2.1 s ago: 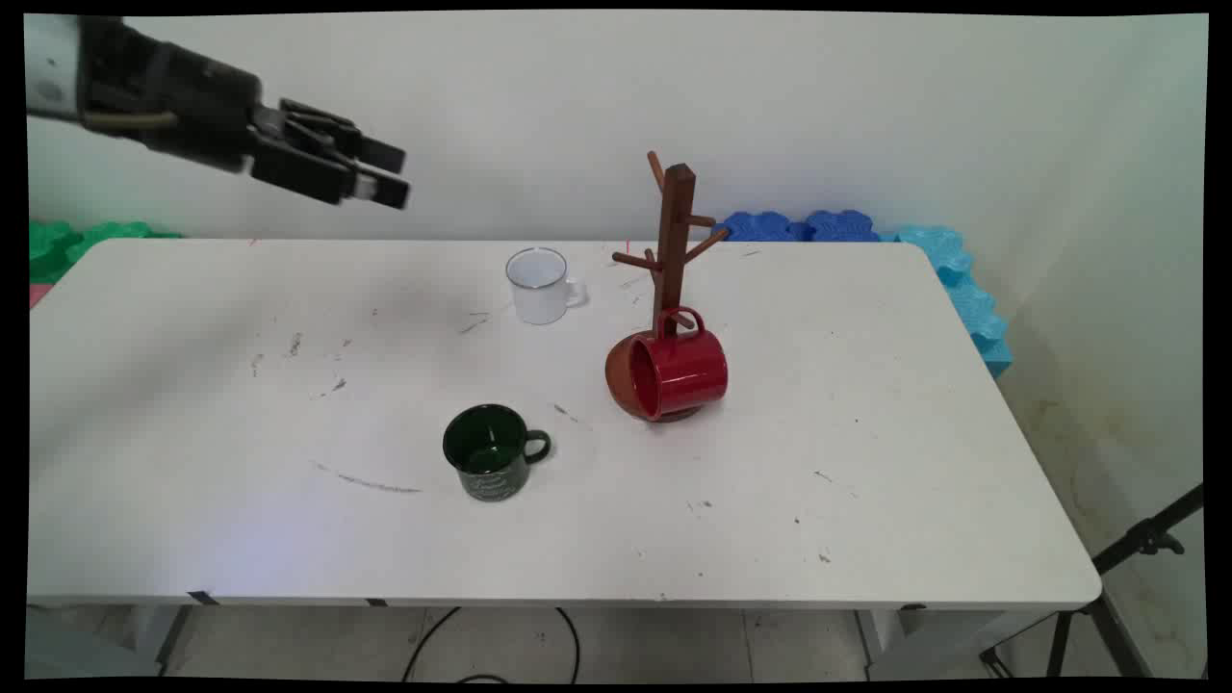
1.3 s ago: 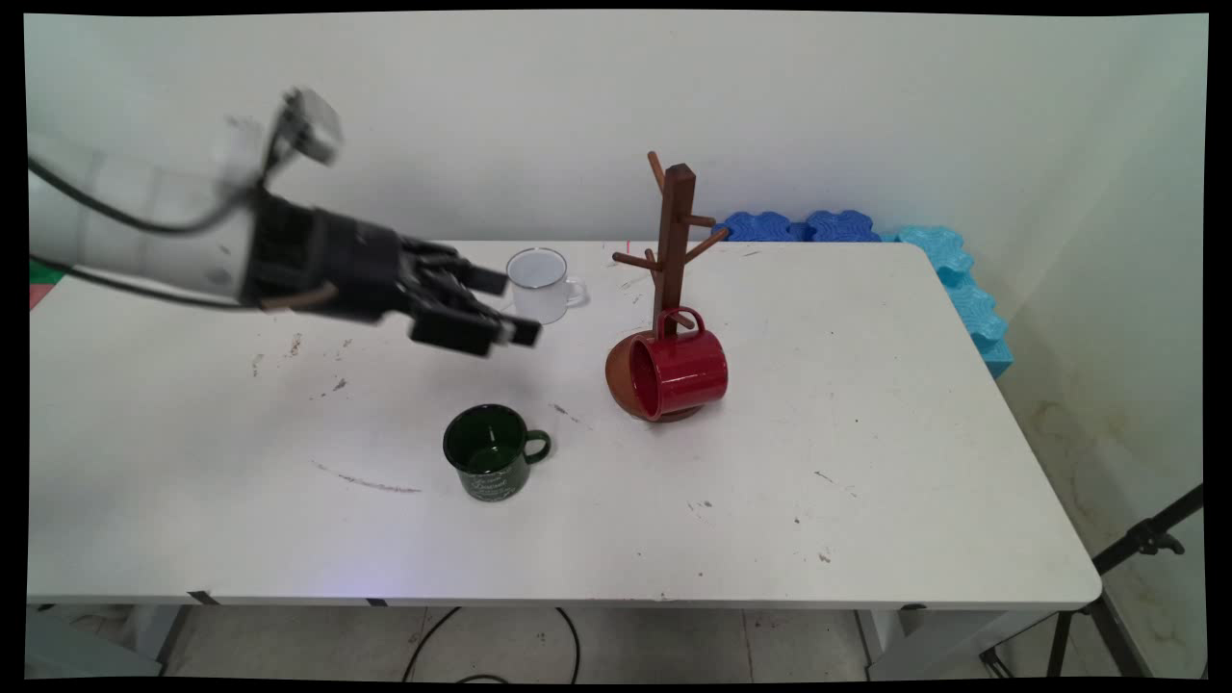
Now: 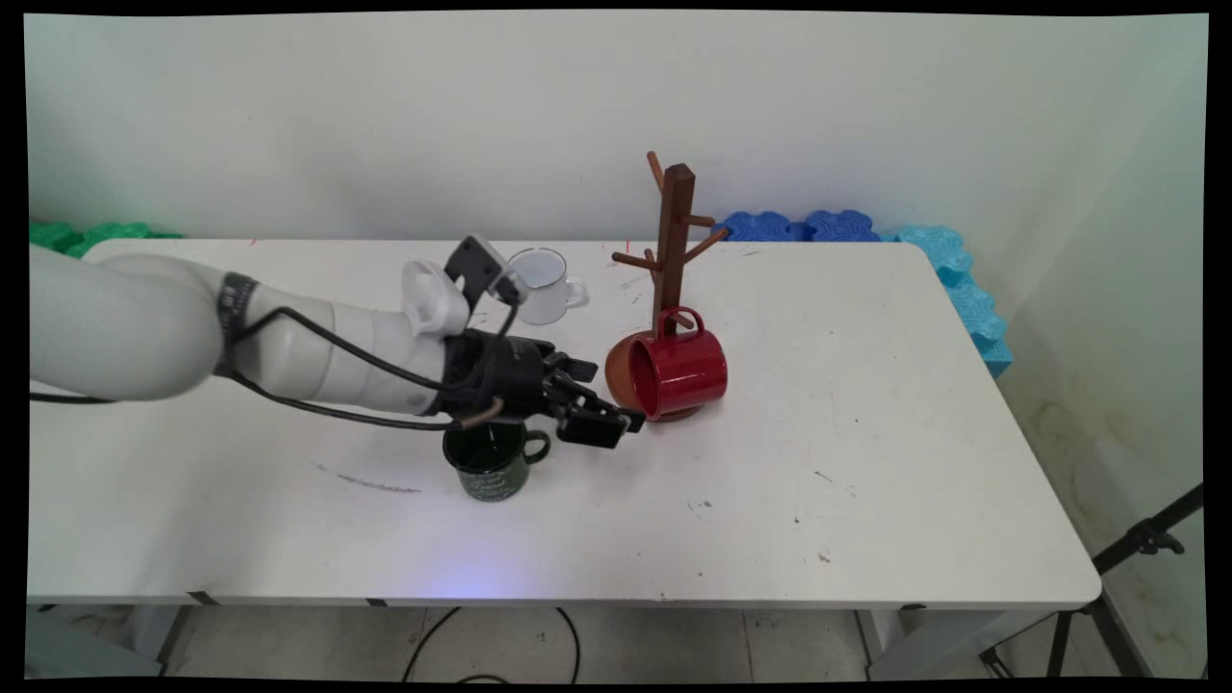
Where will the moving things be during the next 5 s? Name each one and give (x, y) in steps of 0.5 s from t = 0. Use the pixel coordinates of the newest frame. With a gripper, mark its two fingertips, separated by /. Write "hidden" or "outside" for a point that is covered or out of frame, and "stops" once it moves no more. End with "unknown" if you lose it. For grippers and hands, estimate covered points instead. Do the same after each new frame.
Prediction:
red mug: (680, 368) (680, 368) (680, 368) (680, 368) (681, 367) (692, 362) (700, 358) (705, 361) (709, 370) (706, 375) (688, 373)
robot gripper: (643, 422)/(597, 372) (664, 423)/(618, 376) (690, 422)/(645, 379) (709, 422)/(665, 381) (717, 414)/(684, 386) (713, 398)/(703, 389) (721, 395)/(711, 387) (728, 399)/(718, 389) (732, 409)/(722, 399) (729, 416)/(719, 404) (709, 413)/(700, 402)

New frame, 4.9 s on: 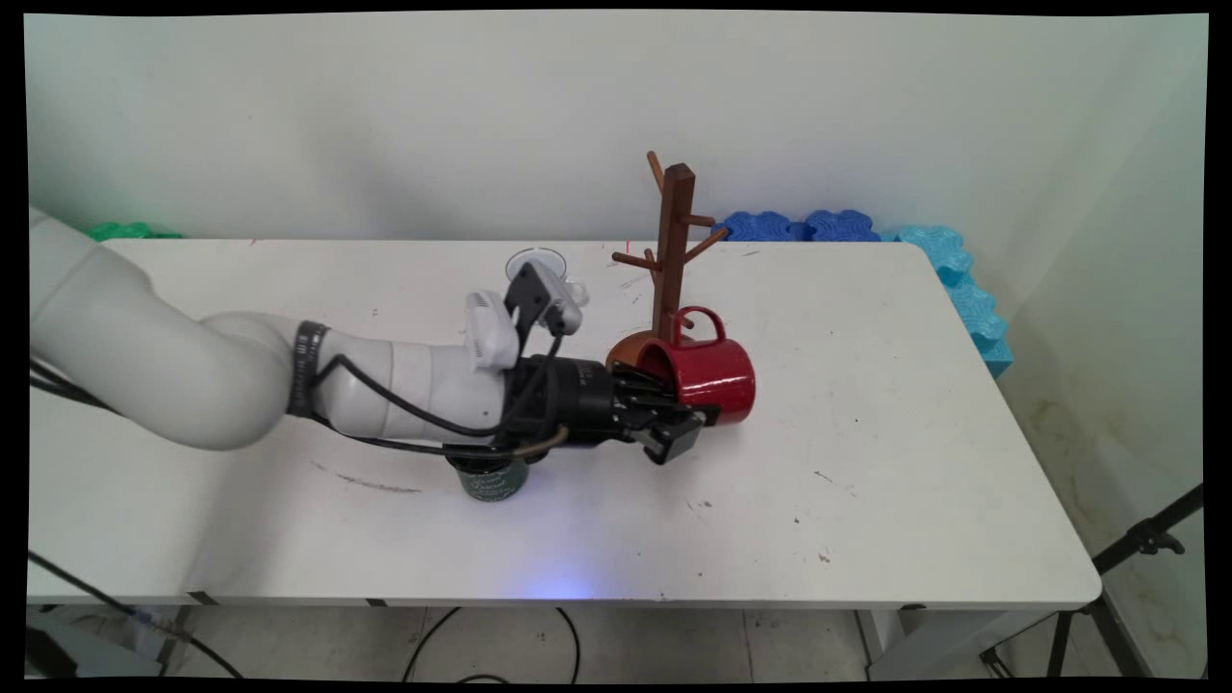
red mug: (697, 375) (669, 362) (649, 338) (617, 330) (583, 325) (537, 328) (506, 317) (492, 300) (486, 299) (489, 307) (503, 319)
robot gripper: (718, 416)/(708, 404) (688, 403)/(680, 391) (667, 380)/(659, 369) (628, 374)/(623, 363) (587, 371)/(584, 359) (531, 371)/(531, 359) (497, 361)/(497, 350) (484, 344)/(485, 333) (475, 342)/(477, 330) (479, 348)/(481, 336) (495, 354)/(497, 343)

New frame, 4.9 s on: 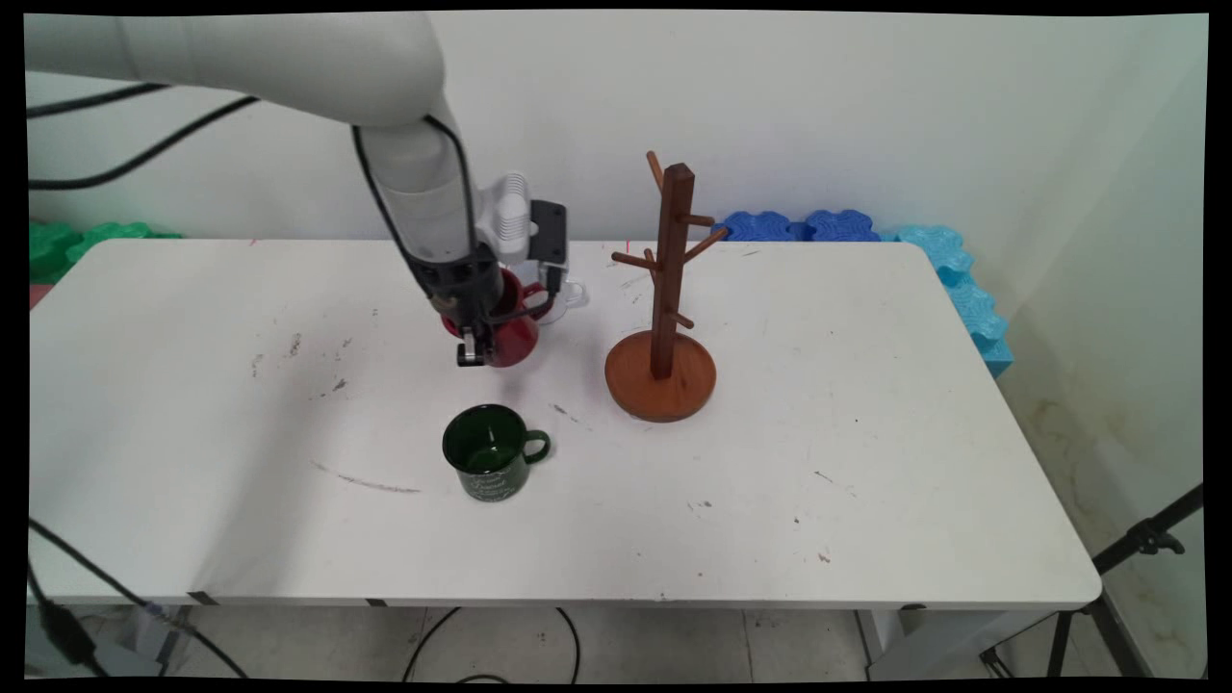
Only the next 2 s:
red mug: (499, 316) (515, 328) (524, 335) (528, 343) (529, 346)
robot gripper: (491, 352)/(493, 341) (507, 359)/(509, 348) (514, 364)/(516, 352) (518, 370)/(520, 358) (520, 373)/(522, 362)

